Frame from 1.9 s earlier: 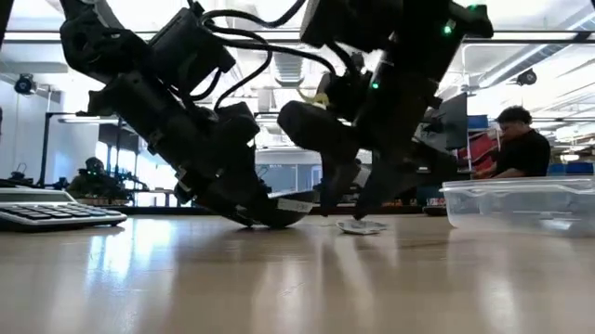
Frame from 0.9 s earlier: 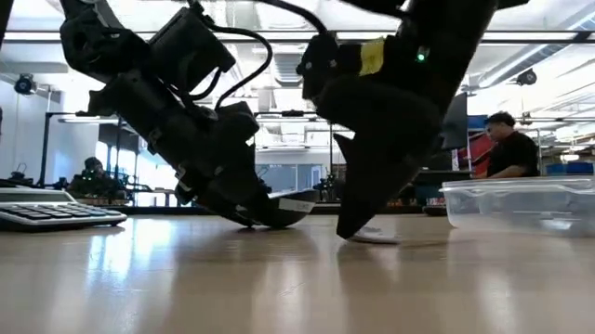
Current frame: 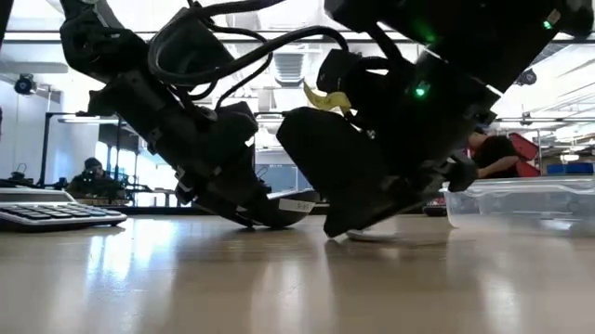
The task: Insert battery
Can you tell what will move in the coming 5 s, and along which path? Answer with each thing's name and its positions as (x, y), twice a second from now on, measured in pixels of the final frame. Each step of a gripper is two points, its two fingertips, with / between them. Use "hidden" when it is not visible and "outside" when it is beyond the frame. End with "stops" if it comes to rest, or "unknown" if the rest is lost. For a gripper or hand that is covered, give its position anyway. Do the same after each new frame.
white battery cover: (370, 234) (363, 223) (358, 196) (344, 149) (319, 141) (322, 142) (329, 142) (331, 150) (333, 156) (333, 157) (330, 144)
black and white computer mouse: (278, 208) (279, 208) (281, 208) (286, 207) (286, 207) (291, 206) (295, 206) (294, 207) (285, 208) (293, 207) (297, 189)
left gripper: (278, 225)/(252, 225) (278, 225)/(253, 226) (275, 225)/(253, 227) (265, 224)/(253, 227) (261, 226)/(251, 227) (272, 215)/(263, 220) (282, 205)/(274, 213) (280, 209)/(267, 215) (281, 208)/(265, 220) (287, 220)/(272, 220) (293, 209)/(280, 203)
right gripper: (330, 236)/(346, 229) (336, 216)/(345, 212) (331, 185)/(339, 180) (318, 131)/(327, 128) (302, 126)/(311, 124) (314, 124)/(322, 125) (327, 122)/(334, 127) (327, 130)/(334, 133) (328, 136)/(335, 139) (328, 137)/(335, 140) (326, 125)/(333, 129)

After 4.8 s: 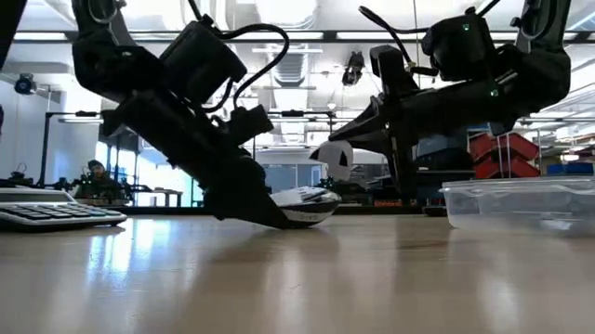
white battery cover: (334, 158) (325, 123) (316, 88) (310, 63) (309, 90) (305, 108) (300, 153) (297, 173) (297, 184) stops
black and white computer mouse: (298, 207) (296, 163) (293, 120) (291, 90) (285, 114) (277, 136) (281, 186) (282, 201) (280, 207) stops
left gripper: (291, 227)/(277, 220) (295, 181)/(283, 179) (299, 135)/(290, 138) (300, 104)/(288, 106) (289, 127)/(279, 129) (282, 148)/(274, 150) (278, 199)/(271, 201) (278, 216)/(272, 218) (280, 221)/(271, 222) stops
right gripper: (328, 138)/(335, 141) (324, 106)/(331, 110) (319, 73)/(328, 80) (314, 50)/(324, 58) (312, 77)/(321, 83) (310, 95)/(317, 99) (303, 137)/(313, 141) (297, 156)/(309, 160) (301, 170)/(310, 173) stops

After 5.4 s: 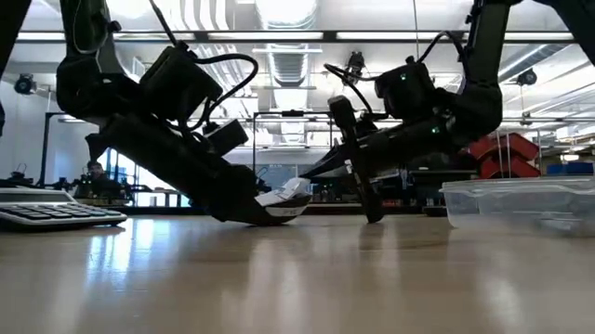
right gripper: (298, 176)/(306, 178) (299, 177)/(307, 180) (301, 178)/(308, 182) (302, 179)/(308, 183) (301, 180)/(308, 185) (299, 177)/(306, 185) (296, 173)/(303, 181) (294, 173)/(301, 179) (290, 178)/(297, 184) (286, 184)/(292, 189) (282, 186)/(288, 191)

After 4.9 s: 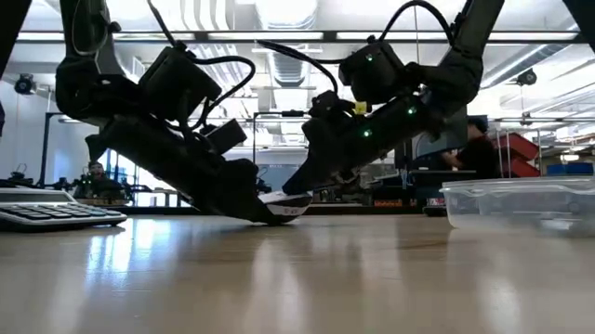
black and white computer mouse: (278, 207) (277, 206) (279, 201) (282, 182) (289, 146) (297, 122) (292, 122) (287, 160) (258, 194) (247, 205) (238, 213)
left gripper: (279, 222)/(263, 223) (276, 222)/(260, 223) (281, 217)/(266, 218) (283, 196)/(267, 202) (284, 158)/(269, 171) (288, 136)/(278, 153) (277, 133)/(275, 150) (241, 137)/(236, 145) (244, 149)/(241, 154) (230, 149)/(227, 154) (205, 155)/(201, 160)
right gripper: (283, 188)/(288, 194) (280, 176)/(285, 178) (304, 157)/(311, 165) (311, 140)/(325, 161) (299, 121)/(320, 157) (301, 100)/(316, 136) (294, 92)/(309, 125) (272, 138)/(289, 173) (235, 172)/(260, 199) (248, 163)/(266, 190) (264, 164)/(275, 187)

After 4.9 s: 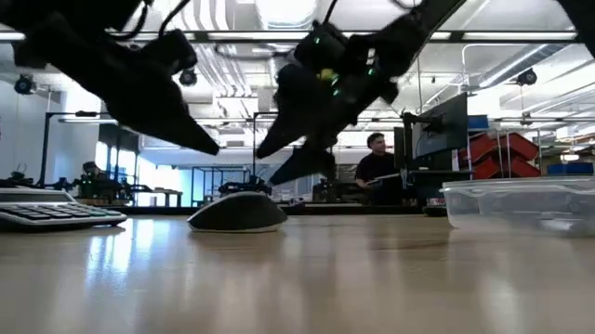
black and white computer mouse: (238, 213) (238, 213) (193, 214) (94, 215) (76, 216) stops
left gripper: (218, 148)/(216, 154) (149, 181)/(144, 185) (155, 179)/(151, 186) (157, 191)/(152, 196) (151, 194)/(145, 199) (187, 166)/(178, 176) (234, 119)/(223, 135) (249, 99)/(239, 118) (250, 100)/(240, 118) (250, 100)/(240, 119) (249, 109)/(236, 128)
right gripper: (258, 156)/(271, 183) (288, 196)/(293, 202) (241, 224)/(247, 229) (163, 220)/(168, 224) (219, 183)/(224, 187) (306, 135)/(311, 140) (339, 132)/(342, 136) (339, 132)/(343, 137) (338, 129)/(342, 134) (339, 126)/(343, 131) (358, 132)/(364, 137)

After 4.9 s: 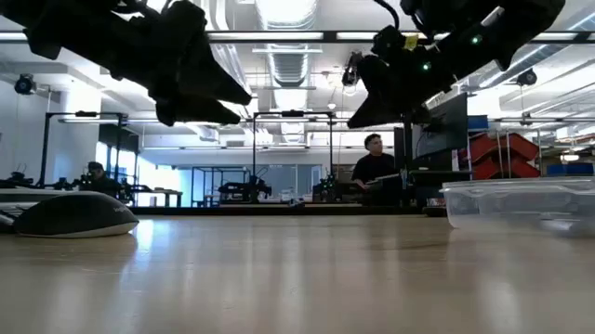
black remote control: (443, 211) (443, 211) (443, 211) (443, 211) (443, 211) (441, 211) (419, 207) (371, 184) (323, 144) (291, 122) (283, 129)
left gripper: (251, 100)/(240, 121) (240, 146)/(222, 157) (221, 210)/(201, 210) (213, 223)/(196, 221) (210, 224)/(193, 221) (213, 222)/(197, 222) (216, 209)/(205, 213) (227, 177)/(226, 191) (255, 141)/(264, 170) (273, 127)/(277, 150) (273, 149)/(254, 133)
right gripper: (348, 123)/(352, 128) (400, 169)/(412, 171) (413, 192)/(442, 192) (412, 200)/(457, 200) (412, 206)/(461, 206) (416, 210)/(456, 210) (401, 207)/(434, 207) (360, 184)/(393, 187) (319, 137)/(355, 147) (294, 108)/(332, 120) (295, 106)/(333, 114)

